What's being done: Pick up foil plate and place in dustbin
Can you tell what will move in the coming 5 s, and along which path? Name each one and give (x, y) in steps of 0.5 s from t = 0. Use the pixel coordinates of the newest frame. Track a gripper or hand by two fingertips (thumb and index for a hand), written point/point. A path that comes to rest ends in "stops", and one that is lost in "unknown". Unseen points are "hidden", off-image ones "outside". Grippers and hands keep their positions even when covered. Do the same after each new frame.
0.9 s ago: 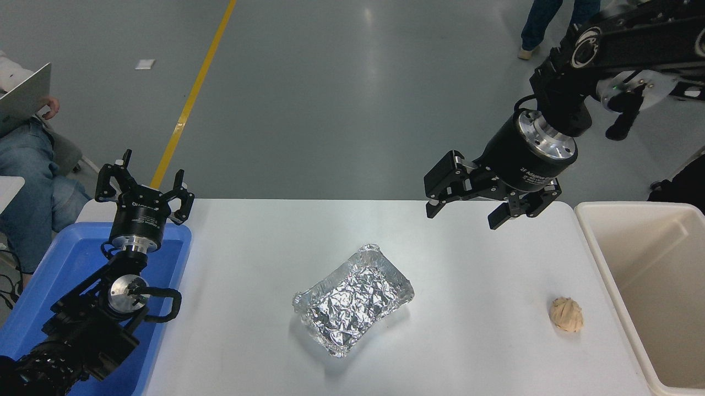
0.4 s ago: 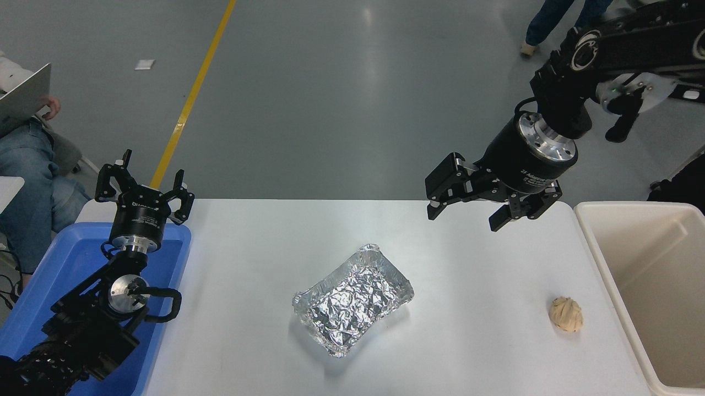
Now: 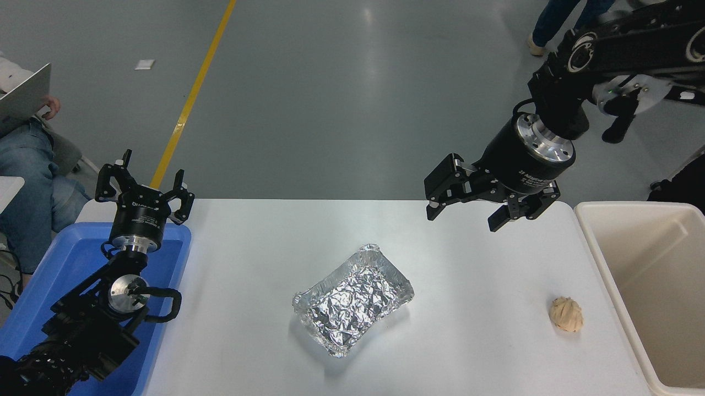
crinkled aluminum foil tray: (354, 299) (354, 299) (354, 299) (354, 299) (354, 299) (354, 299) (354, 299) (354, 299) (355, 300) (348, 301) (374, 245)
robot's right gripper: (434, 214)/(491, 225) (436, 213)/(493, 225) (439, 209)/(495, 223) (438, 234)/(492, 251) (421, 255)/(464, 282) (394, 280)/(429, 312) (378, 294)/(409, 328) (388, 311)/(400, 325) (394, 318)/(394, 318) (393, 310)/(393, 310) (424, 230)/(424, 230)

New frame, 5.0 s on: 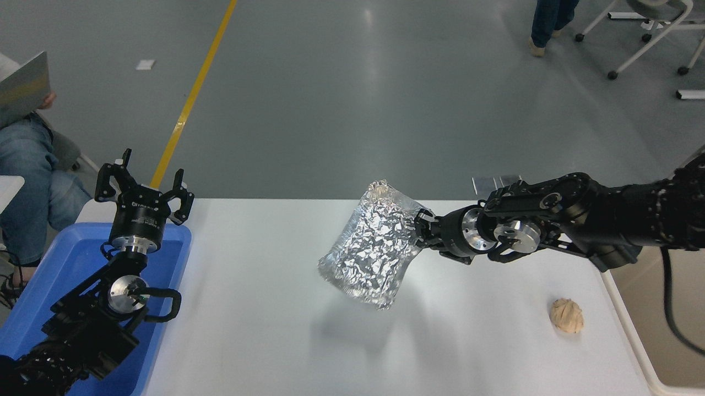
crinkled aluminum foil tray: (374, 244) (403, 163) (438, 112) (517, 110) (632, 141) (676, 185) (688, 240) (668, 297) hidden hidden hidden
seated person's hand: (46, 95)/(39, 108) (51, 98)/(43, 111) (51, 101)/(44, 114) (51, 107)/(43, 118) (55, 111)/(49, 122) (55, 109)/(49, 119) (56, 109)/(49, 120) (60, 111)/(53, 122) (63, 113)/(59, 126) (57, 105)/(52, 120) (50, 99)/(44, 114)
robot's right gripper: (425, 228)/(425, 228) (460, 138)/(460, 138) (482, 113)/(482, 113) (573, 121)/(573, 121) (693, 164)/(693, 164) outside outside outside outside (603, 121)/(635, 154) (502, 147)/(545, 161)

